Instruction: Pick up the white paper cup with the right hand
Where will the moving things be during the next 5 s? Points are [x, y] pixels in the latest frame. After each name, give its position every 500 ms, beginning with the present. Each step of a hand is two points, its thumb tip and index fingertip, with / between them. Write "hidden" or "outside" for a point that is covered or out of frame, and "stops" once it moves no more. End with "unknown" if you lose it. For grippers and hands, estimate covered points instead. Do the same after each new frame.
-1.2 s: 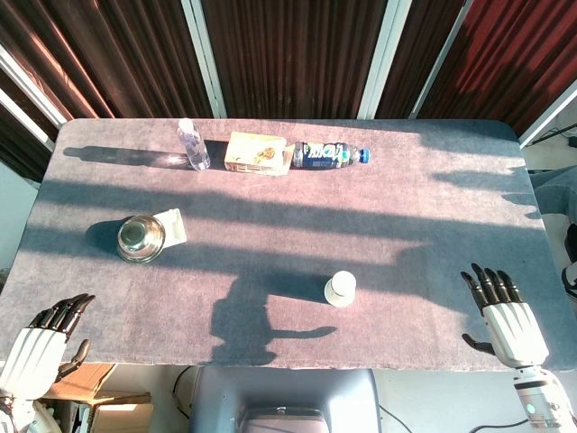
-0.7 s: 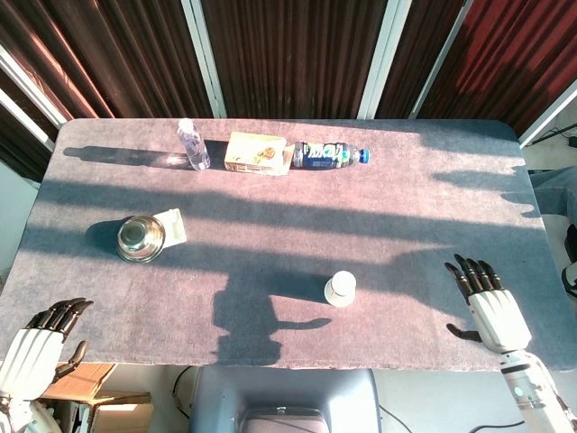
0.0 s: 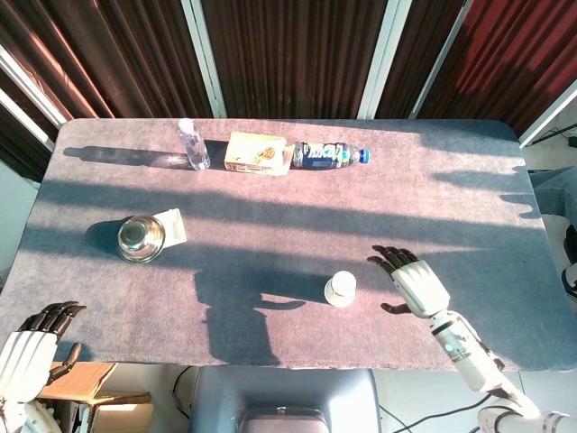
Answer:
white paper cup: [341, 289] [341, 289] [342, 289] [342, 287] [342, 284] [353, 284] [359, 282] [361, 281] [361, 282] [353, 287] [340, 299]
right robot hand: [381, 305]/[367, 259] [348, 300]/[334, 264] [346, 302]/[334, 270] [345, 299]/[339, 271] [346, 295]/[343, 267] [356, 294]/[351, 264] [364, 296]/[353, 254] [365, 298]/[349, 253] [359, 298]/[345, 268] [351, 303]/[342, 276] [344, 314]/[334, 282]

